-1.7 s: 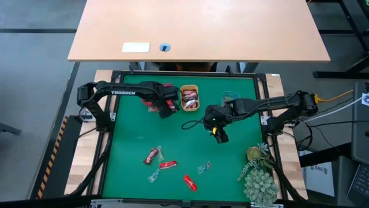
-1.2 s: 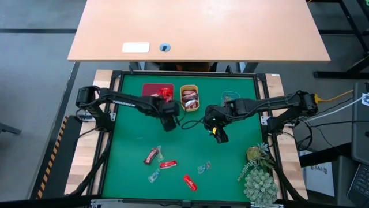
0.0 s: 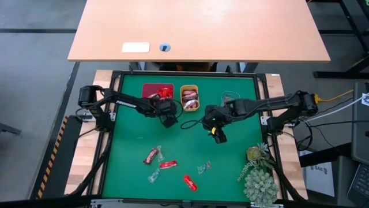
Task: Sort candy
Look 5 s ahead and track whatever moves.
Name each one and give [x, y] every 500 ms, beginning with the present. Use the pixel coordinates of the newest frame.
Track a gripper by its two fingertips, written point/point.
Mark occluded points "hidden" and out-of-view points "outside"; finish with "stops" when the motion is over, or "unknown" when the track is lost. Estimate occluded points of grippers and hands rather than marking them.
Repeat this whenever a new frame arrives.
brown wrapped candy bar: hidden hidden hidden [176, 121] [183, 112] [190, 102] [193, 98] stops
robot's left gripper: [167, 107]/[170, 112] [168, 108]/[171, 113] [170, 118]/[171, 122] [172, 120]/[173, 123] [176, 120]/[176, 121] [190, 110]/[190, 111] [190, 98]/[190, 99] [189, 97]/[191, 100] [192, 95]/[193, 100] [196, 96]/[198, 101] [197, 100]/[199, 105]
robot's right gripper: [208, 135]/[205, 124] [208, 135]/[206, 125] [208, 135]/[206, 125] [211, 135]/[209, 125] [221, 126]/[219, 115] [230, 119]/[228, 108] [230, 119]/[228, 107] [229, 120]/[228, 108] [228, 136]/[225, 126] [220, 140]/[217, 129] [206, 160]/[204, 150]

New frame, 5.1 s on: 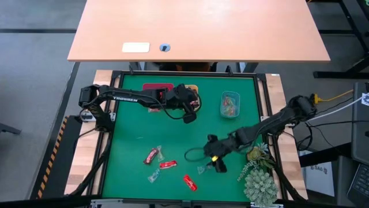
robot's left gripper: [197, 100]/[199, 105] [198, 104]/[199, 109] [196, 106]/[198, 111] [176, 111]/[176, 116] [161, 121]/[161, 127] [160, 130]/[161, 135] [160, 131]/[161, 136] [160, 131]/[161, 136] [159, 133]/[160, 140] [154, 143]/[156, 150] [150, 149]/[154, 155]
robot's right gripper: [206, 165]/[204, 155] [207, 171]/[205, 161] [207, 171]/[205, 161] [207, 171]/[205, 163] [206, 167]/[206, 163] [210, 143]/[209, 140] [224, 109]/[224, 106] [231, 103]/[231, 100] [230, 106]/[231, 100] stops

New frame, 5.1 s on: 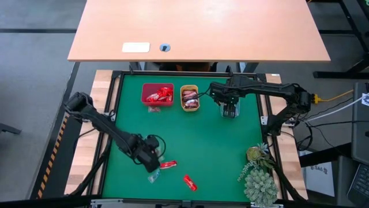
brown wrapped candy bar: hidden hidden hidden hidden hidden [189, 104] [194, 92] [193, 92] [199, 93] [204, 96] [205, 97]
robot's left gripper: [150, 151]/[153, 157] [149, 153]/[152, 159] [150, 153]/[152, 158] [152, 151]/[154, 154] [165, 132]/[166, 135] [189, 103]/[190, 106] [194, 86]/[195, 90] [193, 85]/[195, 91] [189, 90]/[191, 97] [181, 99]/[182, 106] [180, 106]/[180, 114]
robot's right gripper: [228, 108]/[229, 100] [227, 107]/[228, 99] [227, 108]/[228, 99] [224, 111]/[225, 103] [214, 126]/[215, 117] [205, 144]/[206, 134] [197, 153]/[197, 143] [197, 153]/[198, 143] [198, 167]/[198, 157] [194, 183]/[195, 173] [194, 190]/[197, 181]

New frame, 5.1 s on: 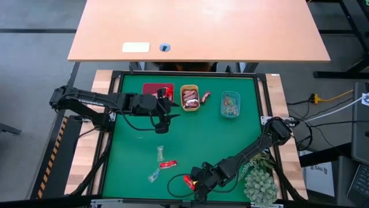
brown wrapped candy bar: [205, 97] [205, 97] [205, 97] [205, 97] [205, 97] [205, 97] [205, 97] [205, 97] [205, 97] [204, 95] [189, 89]
robot's right gripper: [194, 190]/[196, 182] [193, 190]/[196, 181] [193, 189]/[195, 180] [199, 144]/[201, 135] [203, 108]/[204, 100] [206, 100]/[205, 92] [206, 100]/[206, 93] [205, 100]/[205, 93] [207, 100]/[206, 98] [211, 98]/[210, 97] [193, 89]/[193, 87]

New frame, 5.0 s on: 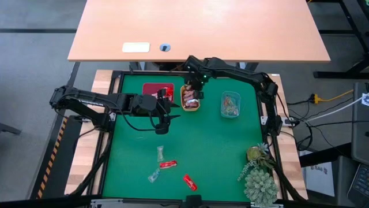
clear wrapped pale candy: [160, 153] [160, 153] [160, 153] [160, 153] [160, 153] hidden hidden hidden hidden hidden [178, 128]
robot's left gripper: [180, 107]/[180, 116] [180, 107]/[180, 116] [177, 110]/[178, 118] [164, 127]/[167, 133] [161, 145]/[166, 149] [156, 156]/[162, 158] [158, 154]/[164, 157] [161, 154]/[163, 154] [167, 144]/[168, 144] [174, 128]/[175, 129] [180, 131]/[180, 132]
robot's right gripper: [193, 89]/[193, 87] [188, 88]/[188, 86] [187, 90]/[187, 83] [187, 90]/[187, 83] [187, 90]/[187, 83] [187, 90]/[187, 83] [186, 90]/[187, 83] [187, 94]/[188, 87] [191, 107]/[190, 101] [190, 126]/[187, 120] [183, 129]/[181, 123]

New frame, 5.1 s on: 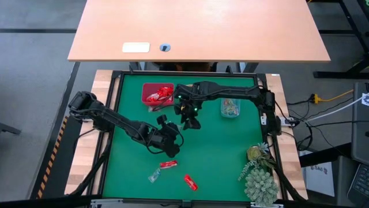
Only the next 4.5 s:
clear wrapped pale candy: [178, 128] [179, 127] [183, 126] [197, 121] [215, 113] [227, 108] stops
robot's left gripper: [180, 131]/[180, 132] [180, 131]/[180, 132] [180, 129]/[181, 130] [180, 126]/[182, 130] [180, 125]/[182, 130] [179, 123]/[181, 127] [165, 115]/[168, 118] [160, 108]/[164, 110] stops
robot's right gripper: [184, 130]/[182, 123] [182, 129]/[180, 124] [182, 126]/[182, 126] [198, 122]/[198, 122] [216, 112]/[216, 112] [231, 98]/[231, 98] [229, 97]/[229, 95] [229, 99]/[229, 93] [228, 99]/[228, 93] [226, 98]/[226, 92]

